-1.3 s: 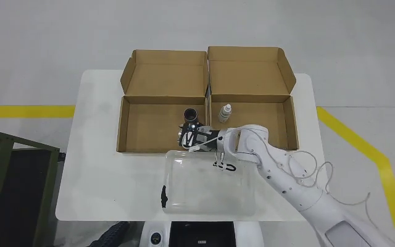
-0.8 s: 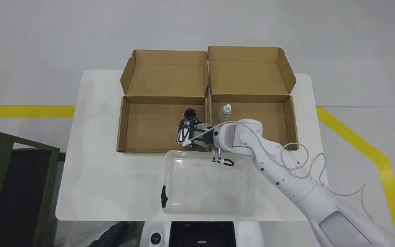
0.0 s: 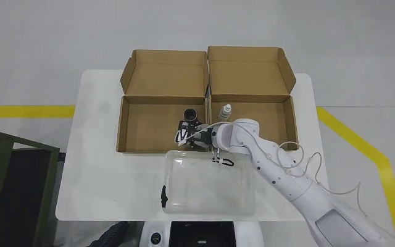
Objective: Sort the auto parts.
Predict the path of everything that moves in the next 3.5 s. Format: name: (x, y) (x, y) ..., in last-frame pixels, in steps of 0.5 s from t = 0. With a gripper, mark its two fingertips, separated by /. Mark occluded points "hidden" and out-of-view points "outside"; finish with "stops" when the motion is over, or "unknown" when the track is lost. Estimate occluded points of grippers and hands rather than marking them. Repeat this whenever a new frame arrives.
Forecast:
robot's right gripper: (181, 142)/(184, 129) (178, 136)/(182, 121) (190, 137)/(196, 119) (219, 144)/(231, 125) (256, 151)/(287, 124) (281, 158)/(323, 132) stops

